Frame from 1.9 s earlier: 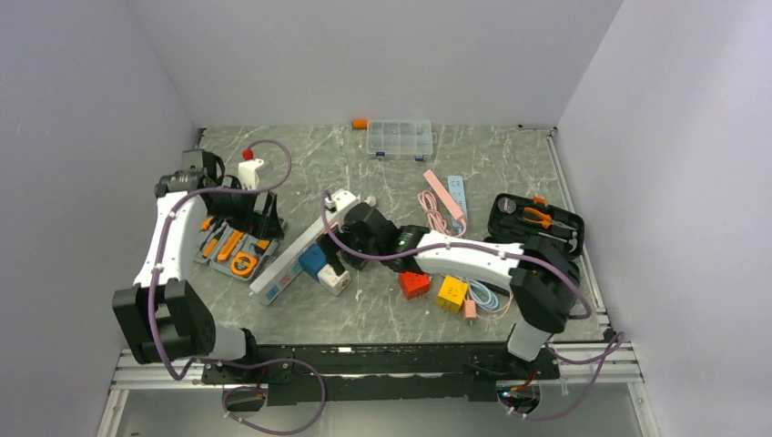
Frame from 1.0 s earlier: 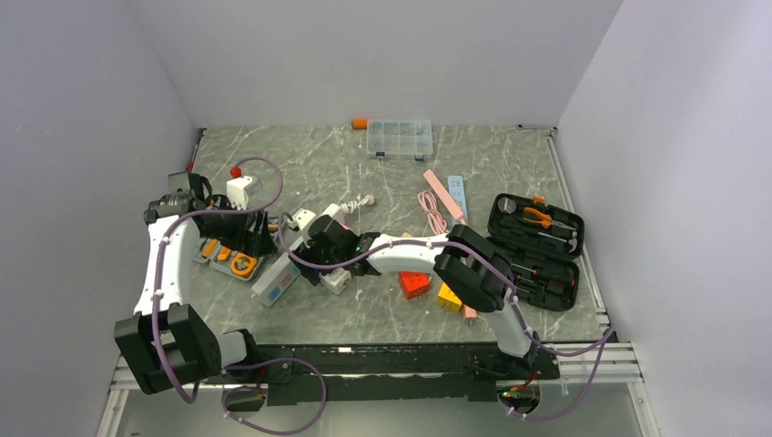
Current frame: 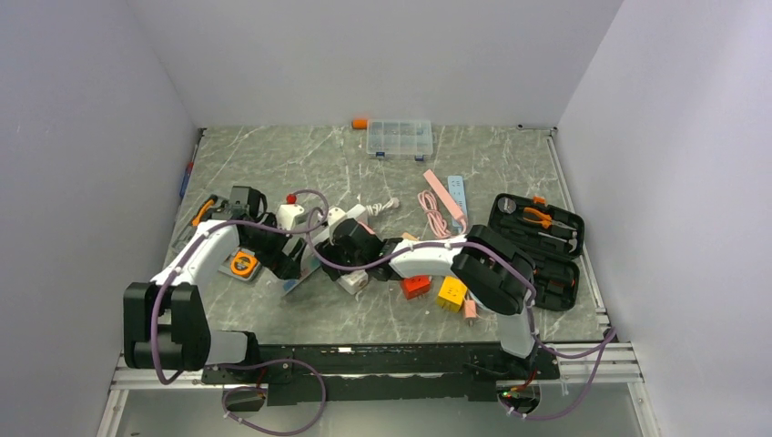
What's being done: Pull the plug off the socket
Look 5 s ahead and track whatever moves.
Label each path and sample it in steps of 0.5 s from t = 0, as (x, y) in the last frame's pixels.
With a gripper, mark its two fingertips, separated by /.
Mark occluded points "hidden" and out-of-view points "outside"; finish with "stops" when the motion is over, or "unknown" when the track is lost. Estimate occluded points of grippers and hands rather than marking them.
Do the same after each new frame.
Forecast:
long white power strip: (320, 250) (318, 245) (315, 239) (310, 228) (306, 222) (306, 223) (305, 226) stops
blue cube socket: hidden hidden (332, 255) (330, 258) (328, 267) hidden (334, 280) stops
white cube socket: (353, 280) (353, 275) (352, 271) (350, 273) (350, 288) (354, 298) stops
pink cube socket: (361, 235) hidden hidden (349, 212) (347, 213) (347, 217) (346, 224) (346, 228) stops
dark green cube socket: hidden hidden hidden (365, 228) (363, 227) (363, 232) (363, 238) (362, 242) stops
robot's left gripper: (281, 257)/(300, 276) (286, 247)/(305, 266) (297, 245)/(311, 258) (301, 245)/(308, 251) (287, 232)/(295, 239) (291, 237)/(298, 245) (290, 239)/(296, 247) (289, 240)/(296, 247) (289, 240)/(295, 248) (288, 242)/(295, 249) (286, 233)/(305, 254)
robot's right gripper: (324, 267)/(341, 254) (322, 260)/(339, 248) (322, 259)/(339, 248) (323, 255)/(341, 244) (316, 284)/(331, 269) (319, 297)/(340, 271) (332, 249)/(357, 224) (348, 237)/(373, 217) (337, 232)/(362, 213) (334, 234)/(356, 218) (334, 233)/(350, 222)

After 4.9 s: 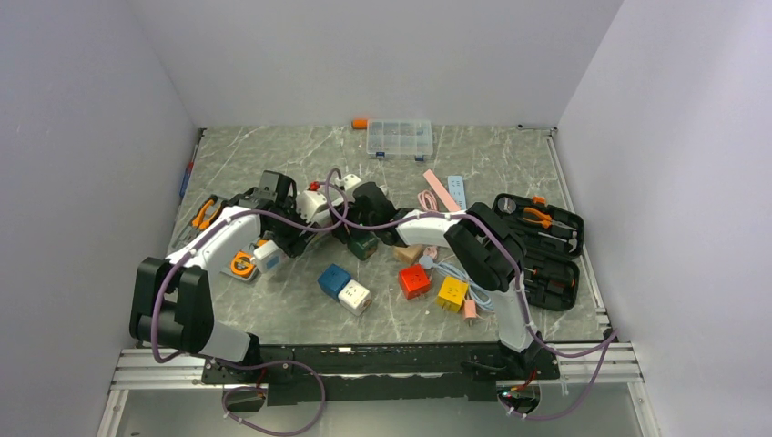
long white power strip: (303, 229) (306, 233) (306, 234) (302, 238) (302, 239) (302, 239) (303, 240) (307, 239) (311, 237) (302, 226) (292, 214)
pink cube socket: (346, 231) (346, 231) (346, 232) (344, 235) (344, 236) (344, 237) (344, 237) (349, 237) (354, 238) (366, 246) (367, 253)
dark green cube socket: (363, 245) (364, 246) (365, 247) (362, 252) (363, 253) (363, 254) (363, 254) (369, 254) (375, 254) (384, 262) (383, 268)
robot's left gripper: (287, 235)/(303, 253) (300, 221)/(320, 242) (312, 225)/(321, 236) (316, 223)/(333, 241) (313, 224)/(327, 239) (302, 220)/(323, 240) (308, 223)/(324, 239) (322, 226)/(328, 233) (325, 225)/(331, 232) (329, 224)/(335, 232) (290, 205)/(298, 213)
robot's right gripper: (334, 233)/(350, 222) (335, 235)/(350, 224) (335, 234)/(351, 225) (331, 240)/(347, 231) (333, 243)/(348, 233) (333, 242)/(348, 232) (333, 242)/(349, 233) (338, 238)/(355, 229) (343, 239)/(360, 231) (351, 243)/(368, 234) (352, 256)/(368, 245)

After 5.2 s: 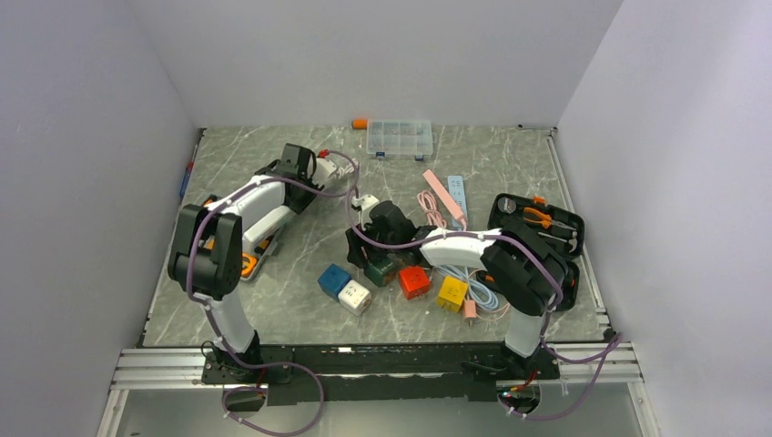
long white power strip: (289, 209) (299, 201) (313, 204) (331, 214) (338, 217) stops
white cube socket: (353, 297) (353, 297) (353, 297) (353, 297) (353, 297) (353, 297) (347, 300) (333, 307) (322, 309) (315, 308) (313, 307)
robot's left gripper: (293, 200)/(300, 207) (303, 190)/(310, 196) (331, 199)/(337, 206) (343, 208)/(348, 216) (343, 214)/(357, 236) (273, 165)/(300, 188) (265, 215)/(292, 236) (253, 216)/(282, 240) (247, 215)/(276, 240) (220, 206)/(253, 225) (225, 210)/(257, 229)
robot's right gripper: (349, 258)/(365, 247) (348, 257)/(368, 245) (354, 245)/(382, 229) (408, 254)/(439, 247) (421, 259)/(450, 255) (386, 269)/(394, 264) (365, 277)/(369, 273) (356, 302)/(359, 299) (307, 302)/(311, 294) (312, 270)/(320, 259) (328, 270)/(335, 262)

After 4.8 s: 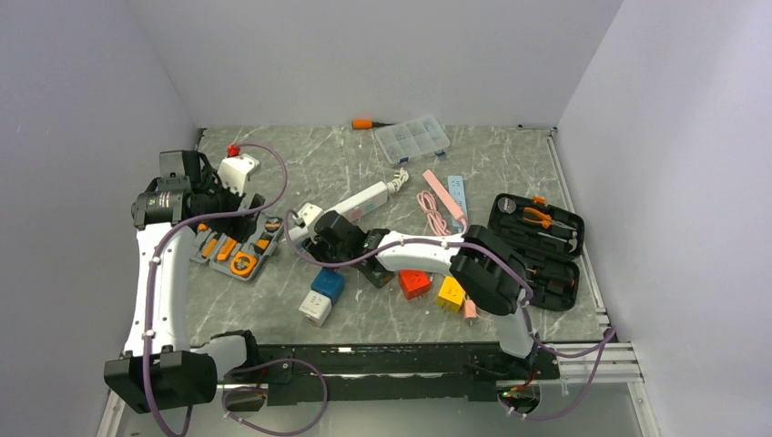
blue cube socket: (327, 285) (333, 298) (335, 303) (335, 303) hidden hidden hidden (356, 266) (352, 267) (335, 262) (339, 259)
white cube socket: (315, 308) (310, 307) (308, 306) (308, 305) (308, 305) (311, 300) (321, 283) (333, 259) (333, 254) (314, 250) (313, 251)
robot's left gripper: (223, 209)/(255, 229) (229, 211)/(260, 230) (238, 215)/(266, 236) (244, 221)/(270, 242) (244, 224)/(270, 245) (241, 218)/(268, 243) (258, 224)/(274, 263) (286, 247)/(284, 279) (296, 242)/(293, 269) (308, 247)/(303, 270) (323, 240)/(313, 255)
robot's right gripper: (318, 261)/(325, 252) (341, 279)/(349, 269) (331, 290)/(347, 259) (330, 320)/(332, 285) (326, 327)/(326, 293) (325, 319)/(326, 297) (338, 307)/(345, 286) (347, 286)/(358, 267) (345, 279)/(358, 260) (326, 276)/(338, 258) (321, 277)/(332, 260)

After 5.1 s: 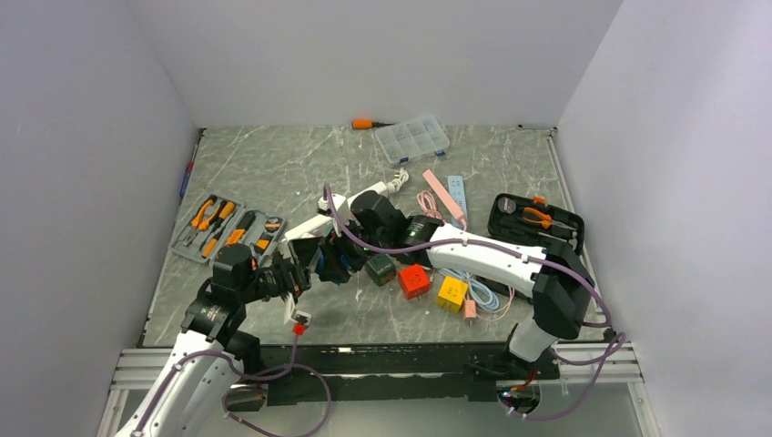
blue cube socket: (339, 258) (339, 259) (337, 262) (355, 273) (373, 285) (391, 282) (411, 251) (420, 230) (411, 222) (402, 214) (398, 211)
white cube socket: (312, 251) (312, 251) (313, 251) (309, 243) (303, 234) (305, 238) (320, 265) (344, 286) (373, 292) (401, 297) (412, 299)
robot's left gripper: (324, 240)/(314, 254) (324, 237)/(316, 249) (326, 238)/(320, 252) (332, 241)/(326, 254) (325, 228)/(318, 242) (308, 222)/(300, 237) (321, 260)/(310, 273) (362, 293)/(346, 301) (402, 307)/(385, 313) (430, 301)/(412, 309) (425, 296)/(396, 314)
robot's right gripper: (321, 277)/(332, 260) (321, 275)/(333, 258) (327, 275)/(339, 258) (334, 278)/(347, 260) (355, 287)/(368, 270) (386, 289)/(402, 274) (414, 242)/(435, 236) (410, 231)/(432, 227) (408, 209)/(442, 204) (413, 213)/(448, 208) (415, 213)/(449, 208)

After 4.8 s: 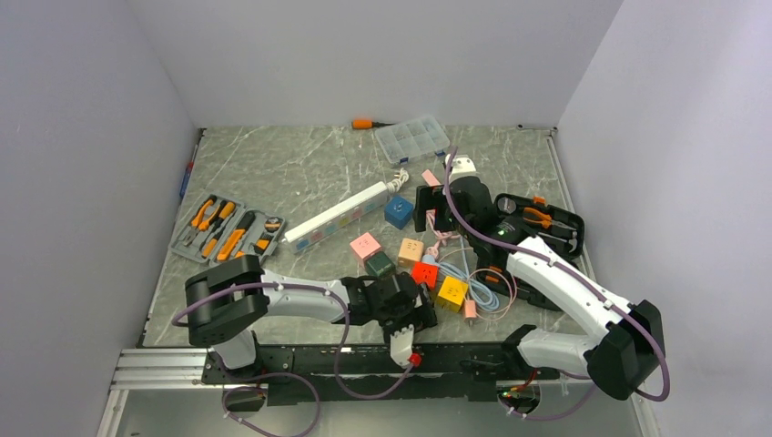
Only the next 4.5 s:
pink cube socket: (365, 247) (365, 247) (365, 247) hidden hidden (353, 260) (357, 263) (362, 278) (359, 291) (359, 295)
dark green cube socket: (380, 268) (380, 268) (377, 269) (362, 277) (347, 284) (340, 280) stops
robot's left gripper: (434, 298)/(406, 312) (407, 273)/(378, 299) (275, 165)/(287, 209) (250, 184)/(277, 213) (253, 198)/(282, 222) (253, 209)/(281, 232) (251, 210)/(279, 233) (255, 214)/(282, 238) (258, 215)/(284, 240) (260, 220)/(284, 246)
robot's right gripper: (415, 213)/(449, 208) (412, 215)/(447, 210) (384, 245)/(390, 243) (384, 249)/(388, 247) (365, 280)/(368, 278) (343, 244)/(347, 240) (343, 247)/(346, 244) (359, 255)/(362, 253) (353, 265)/(381, 247) (341, 300)/(364, 272)

